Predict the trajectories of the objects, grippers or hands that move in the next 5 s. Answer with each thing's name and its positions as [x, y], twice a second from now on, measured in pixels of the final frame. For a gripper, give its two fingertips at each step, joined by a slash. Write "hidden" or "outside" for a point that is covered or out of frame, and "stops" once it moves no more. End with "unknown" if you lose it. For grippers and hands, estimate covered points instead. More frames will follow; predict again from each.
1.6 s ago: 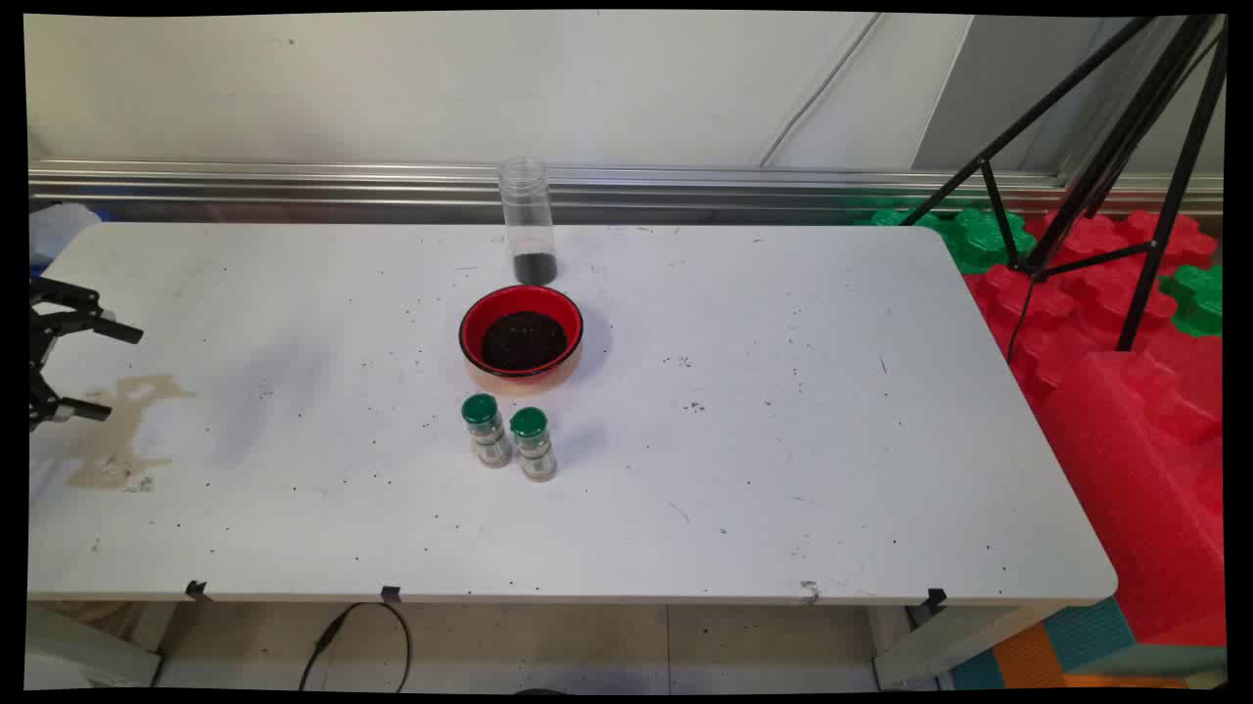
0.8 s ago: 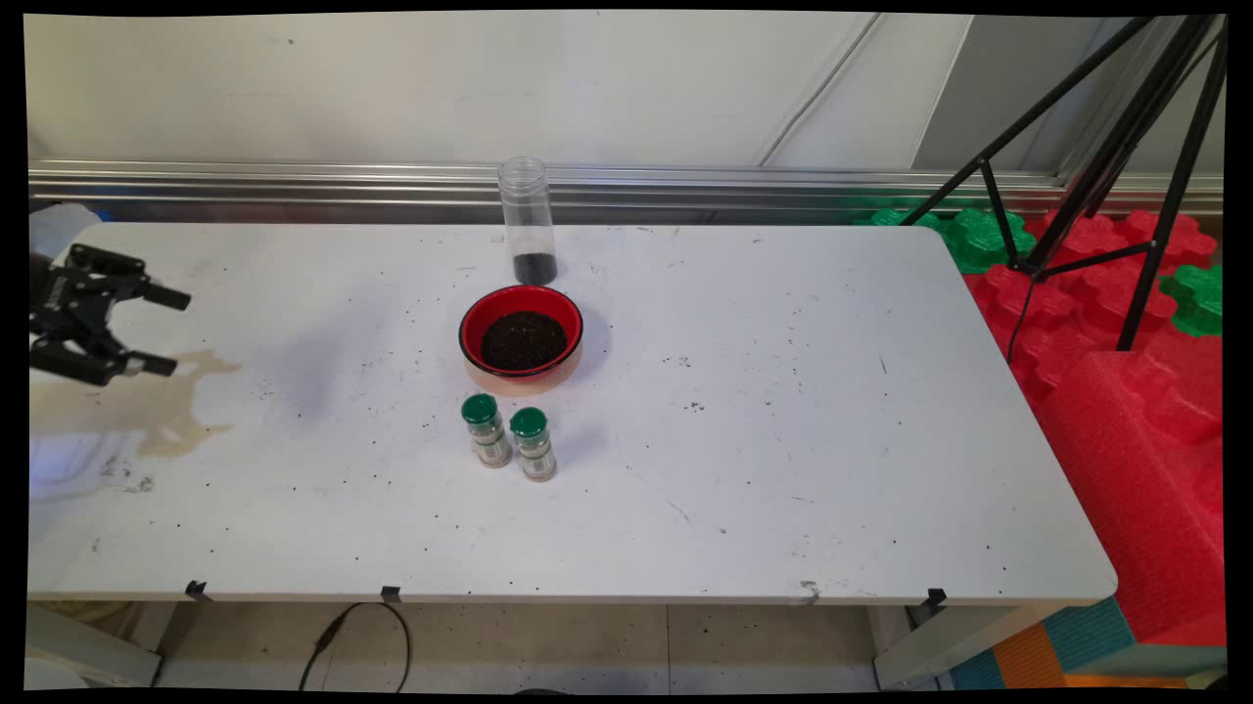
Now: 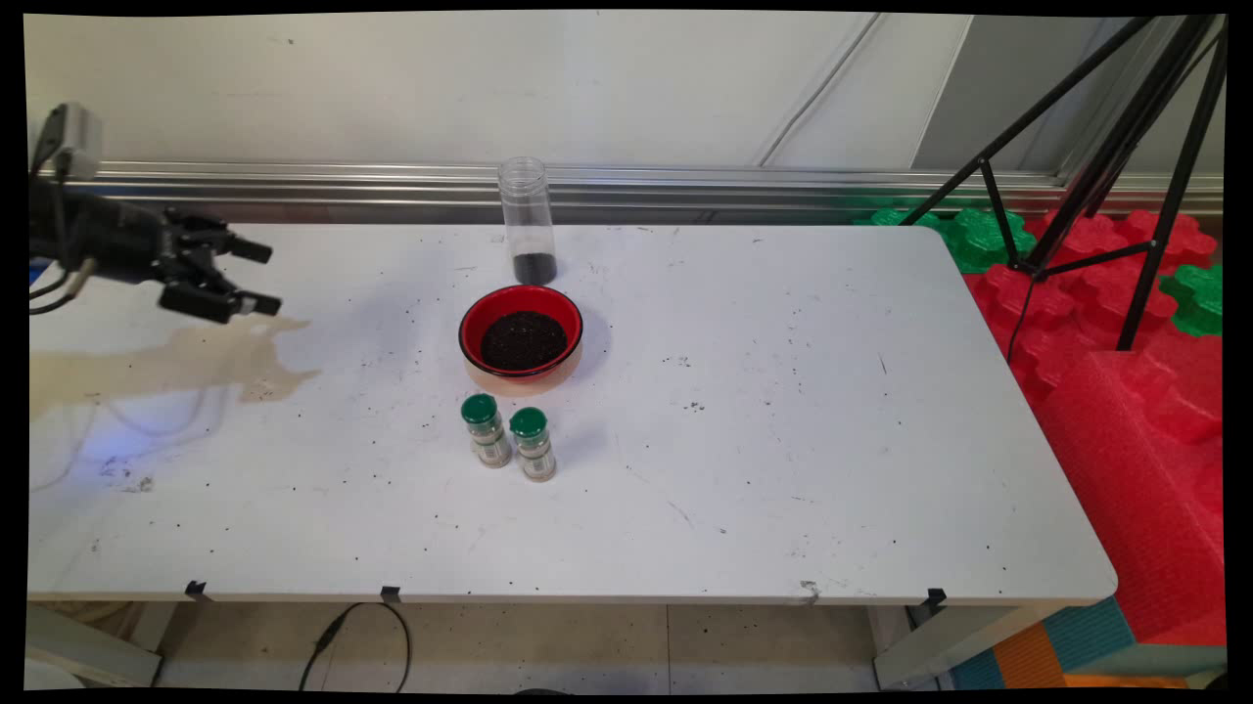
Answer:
black two-finger gripper: [270, 254]/[278, 307] [319, 233]/[334, 283] [367, 213]/[386, 260] [413, 194]/[430, 241] [453, 181]/[466, 229] [482, 181]/[489, 230] [502, 187]/[503, 235] [512, 191]/[511, 237] [521, 194]/[519, 239] [526, 199]/[528, 238] [527, 203]/[535, 235]

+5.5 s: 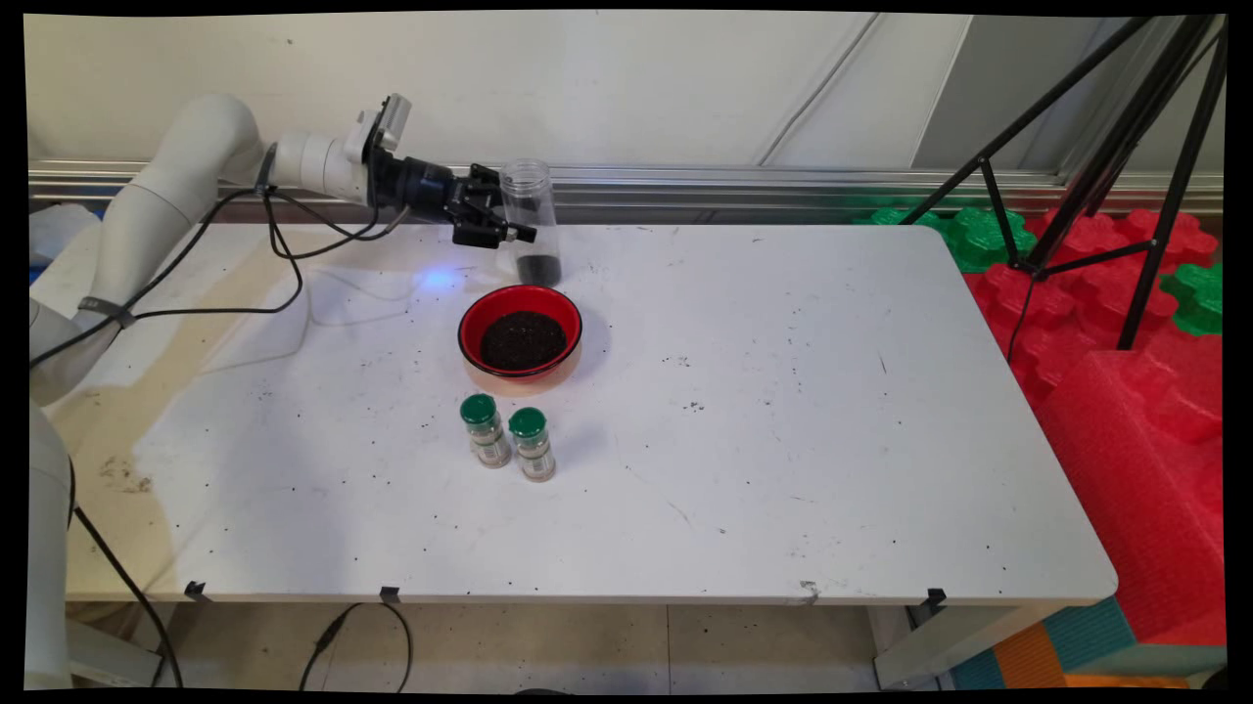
clear plastic jar: [533, 225] [528, 210] [523, 199] [517, 195] [515, 194] [513, 200] [512, 206] [512, 209] [514, 209] [517, 204] [519, 197]
black two-finger gripper: [527, 203]/[535, 235] [523, 189]/[532, 222] [519, 178]/[527, 213] [511, 171]/[522, 212] [509, 168]/[521, 215] [516, 175]/[521, 223] [517, 180]/[521, 230] [519, 184]/[521, 235] [525, 186]/[521, 234] [527, 185]/[521, 226] [529, 181]/[523, 214]

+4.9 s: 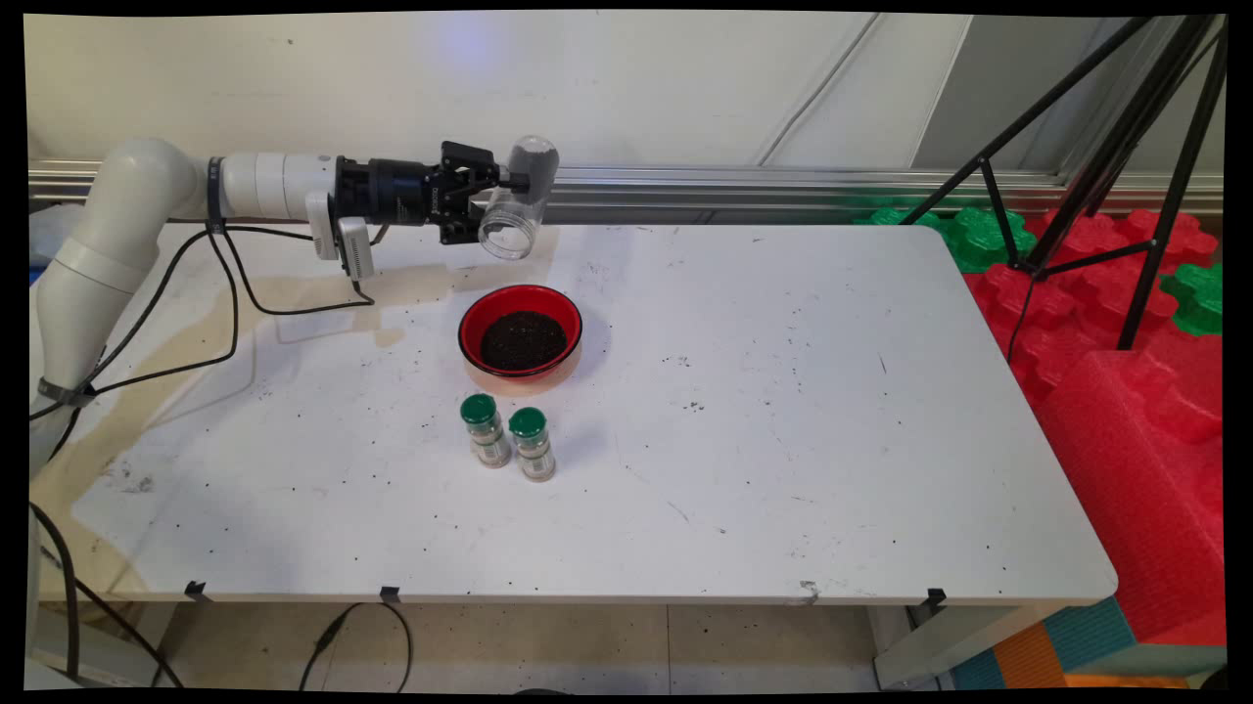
clear plastic jar: [519, 198] [519, 190] [519, 183] [519, 176] [520, 171] [521, 166] [521, 162] [521, 159] stops
black two-finger gripper: [529, 182]/[523, 215] [529, 179]/[523, 206] [529, 177]/[523, 198] [529, 174]/[523, 190] [529, 171]/[523, 184] [529, 169]/[523, 180] [529, 168]/[523, 176] [529, 166]/[523, 172] [528, 165]/[522, 169] stops

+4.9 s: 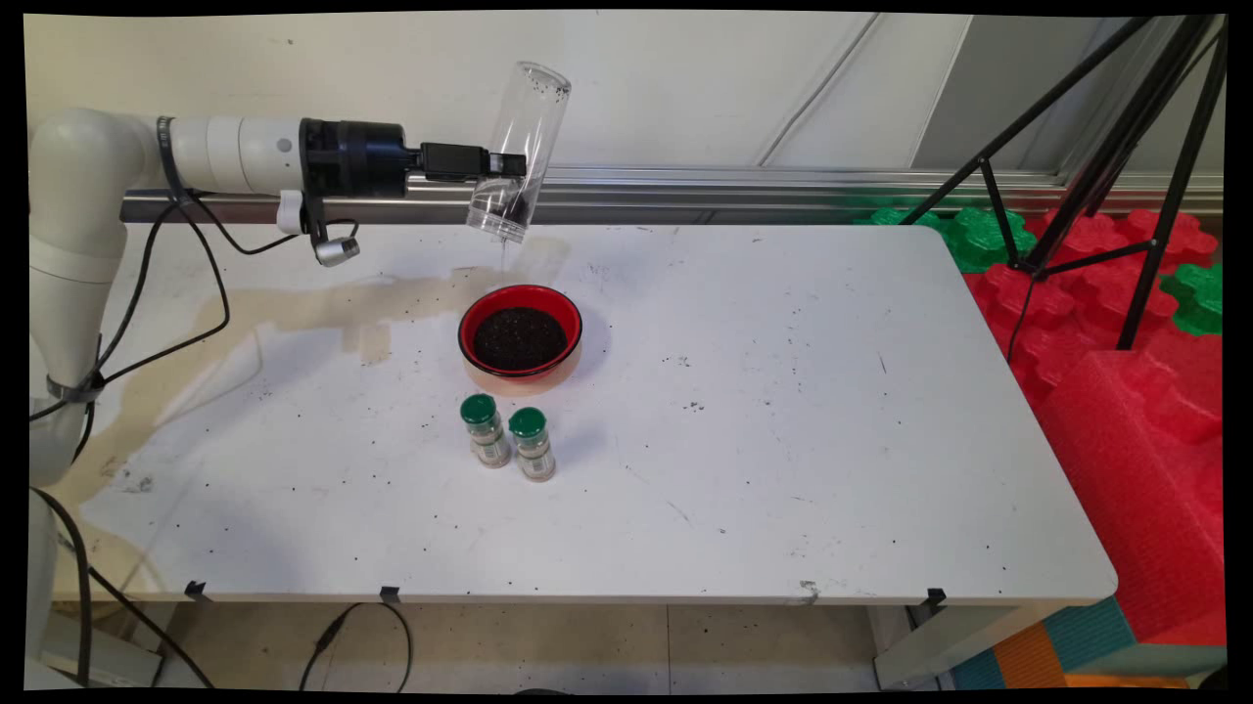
clear plastic jar: [519, 151] [519, 147] [519, 145] [517, 143] [517, 145] [515, 151] [511, 158] [508, 162] [504, 165] [498, 166] [491, 163]
black two-finger gripper: [527, 164]/[521, 162] [525, 164]/[521, 160] [525, 162]/[521, 156] [523, 161]/[519, 155] [523, 163]/[519, 157] [522, 163]/[517, 162] [521, 160]/[515, 168] [519, 154]/[511, 178] [516, 148]/[507, 187] [513, 142]/[504, 191] [510, 135]/[500, 190]

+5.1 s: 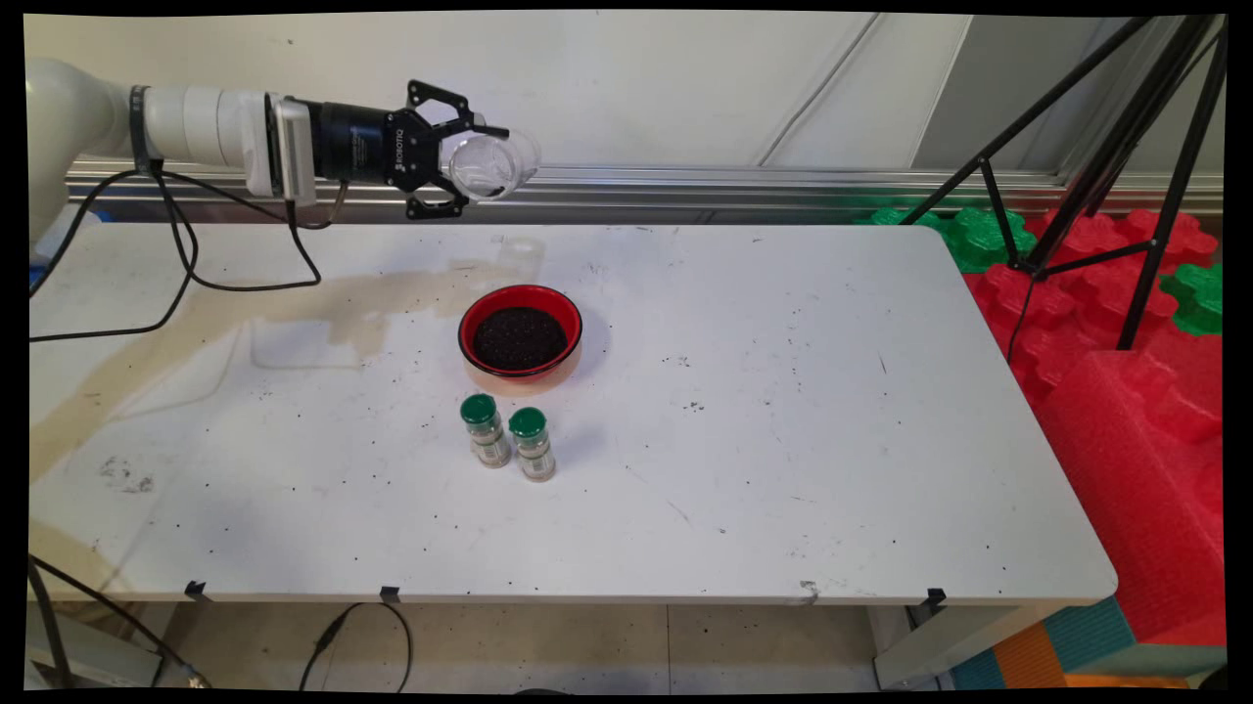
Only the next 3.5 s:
clear plastic jar: [489, 162] [489, 147] [488, 131] [492, 125] [498, 134] [505, 161] [510, 184] [512, 206]
black two-finger gripper: [509, 133]/[499, 190] [500, 116]/[499, 174] [491, 100]/[499, 158] [495, 100]/[502, 145] [505, 113]/[509, 149] [510, 141]/[517, 172] [514, 165]/[521, 194] [516, 188]/[524, 217]

